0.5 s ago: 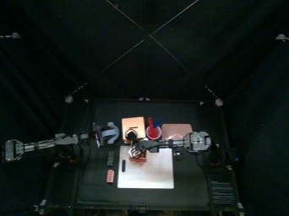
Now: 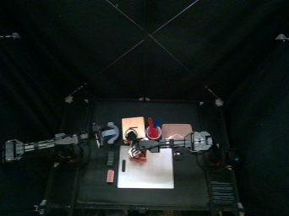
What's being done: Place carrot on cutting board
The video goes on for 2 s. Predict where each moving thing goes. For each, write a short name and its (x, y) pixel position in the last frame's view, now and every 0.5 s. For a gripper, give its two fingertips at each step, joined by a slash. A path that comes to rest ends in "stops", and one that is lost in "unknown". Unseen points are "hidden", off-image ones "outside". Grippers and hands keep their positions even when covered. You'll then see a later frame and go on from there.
orange toy carrot: (137, 151) (137, 148) (138, 146) (148, 156) (154, 163)
right gripper: (133, 153)/(140, 149) (132, 151)/(140, 146) (133, 149)/(140, 142) (143, 159)/(150, 154) (149, 165)/(156, 161)

